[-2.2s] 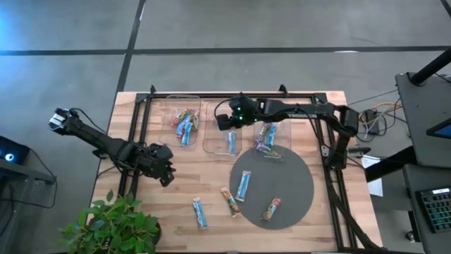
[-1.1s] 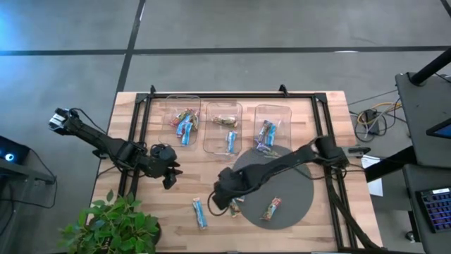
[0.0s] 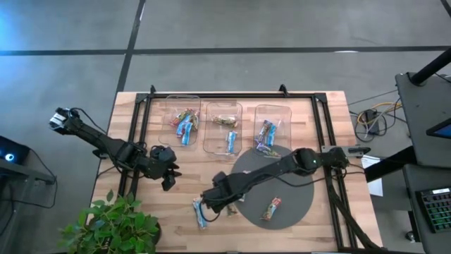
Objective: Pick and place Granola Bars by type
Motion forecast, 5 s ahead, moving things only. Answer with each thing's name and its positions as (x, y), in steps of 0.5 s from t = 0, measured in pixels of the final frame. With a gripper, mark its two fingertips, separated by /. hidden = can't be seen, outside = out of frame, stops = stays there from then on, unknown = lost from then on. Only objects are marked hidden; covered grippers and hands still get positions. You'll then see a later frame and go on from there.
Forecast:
brown granola bar: (230, 202) (230, 202) (229, 199) hidden (222, 131) (222, 131) (223, 131) (223, 131) (223, 131) (223, 131) hidden
robot's right gripper: (225, 197)/(232, 191) (225, 203)/(232, 197) (225, 200)/(229, 196) (216, 179)/(218, 177) (221, 125)/(225, 124) (218, 146)/(226, 137) (232, 180)/(243, 176) (233, 185)/(244, 183) (238, 184)/(246, 183) (225, 173)/(227, 172) (223, 130)/(227, 129)

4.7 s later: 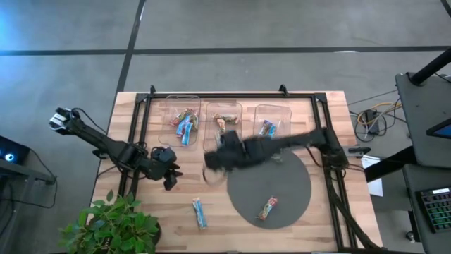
robot's left gripper: (180, 168)/(182, 173) (181, 169)/(183, 174) (183, 168)/(185, 173) (189, 183)/(189, 188) (179, 203)/(176, 210) (186, 205)/(182, 212) (194, 206)/(189, 212) (202, 208)/(197, 213) (206, 206)/(201, 211) (202, 205)/(197, 210) (201, 206)/(195, 212)
robot's right gripper: (220, 150)/(222, 149) (221, 131)/(227, 130) (237, 168)/(239, 160) (256, 195)/(256, 186) (262, 207)/(263, 196) (268, 215)/(268, 199) (269, 219)/(270, 201) stops

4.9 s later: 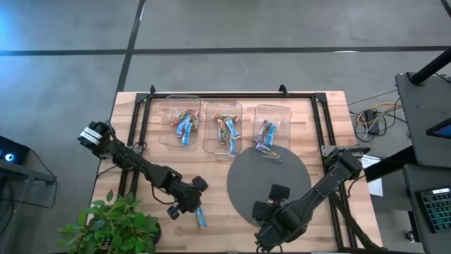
blue granola bar: (199, 213) (199, 213) (199, 213) (200, 211) (197, 205) (221, 151) (218, 124) (219, 132) (221, 144) stops
robot's left gripper: (201, 206)/(196, 211) (203, 206)/(194, 213) (204, 205)/(195, 213) (202, 205)/(198, 209) (195, 199)/(192, 203) (221, 165)/(220, 166) (214, 125)/(216, 125) (214, 130)/(218, 131) (218, 131)/(221, 136) (206, 139)/(207, 145) (198, 138)/(199, 143)
robot's right gripper: (266, 219)/(270, 200) (266, 219)/(270, 199) (266, 218)/(270, 199) (266, 218)/(270, 199) (262, 208)/(271, 192) (265, 193)/(280, 183) (269, 177)/(284, 170) (268, 175)/(283, 167) (274, 190)/(282, 174) (269, 214)/(262, 197) (275, 213)/(268, 198)

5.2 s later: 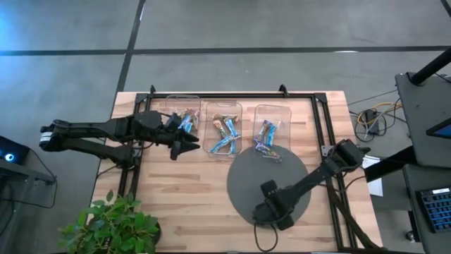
robot's left gripper: (198, 138)/(198, 144) (199, 139)/(200, 144) (198, 139)/(199, 145) (198, 143)/(199, 148) (191, 135)/(194, 138) (199, 131)/(203, 132) (206, 134)/(210, 133) (210, 134)/(214, 134) (210, 133)/(214, 133) (215, 131)/(219, 131) (215, 132)/(219, 132)
robot's right gripper: (277, 214)/(271, 199) (273, 209)/(268, 195) (274, 209)/(272, 202) (253, 185)/(253, 180) (225, 140)/(227, 137) (222, 140)/(224, 137) (223, 135)/(225, 132) stops

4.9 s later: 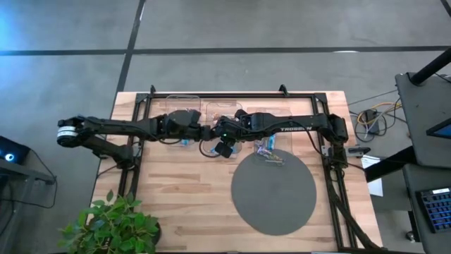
robot's left gripper: (215, 132)/(219, 132) (216, 134)/(218, 135) (214, 140)/(215, 140) (184, 116)/(186, 117) (172, 119)/(175, 120) (168, 111)/(173, 115) (171, 115)/(176, 120) (183, 129)/(186, 134) (182, 141)/(181, 146) (163, 138)/(160, 144) (166, 143)/(162, 148)
robot's right gripper: (223, 135)/(225, 132) (223, 137)/(225, 133) (222, 147)/(226, 141) (228, 151)/(234, 142) (227, 146)/(235, 136) (228, 146)/(235, 137) (228, 143)/(235, 133) (224, 137)/(231, 128) (222, 154)/(227, 145) (251, 146)/(250, 136) (277, 146)/(272, 136)

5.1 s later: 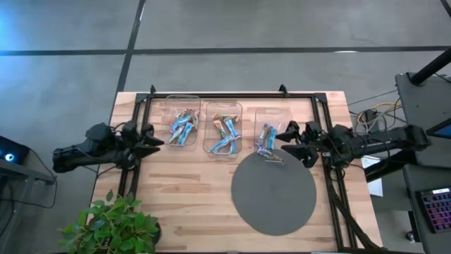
robot's left gripper: (167, 143)/(164, 148) (176, 152)/(175, 157) (178, 150)/(176, 154) (178, 150)/(176, 154) (178, 150)/(176, 154) (178, 149)/(176, 154) (178, 150)/(176, 154) (178, 151)/(176, 155) (178, 149)/(177, 154) (177, 141)/(178, 148) (177, 141)/(178, 148)
robot's right gripper: (279, 146)/(274, 137) (289, 149)/(284, 139) (278, 161)/(276, 152) (283, 155)/(280, 147) (290, 153)/(286, 144) (287, 155)/(284, 147) stops

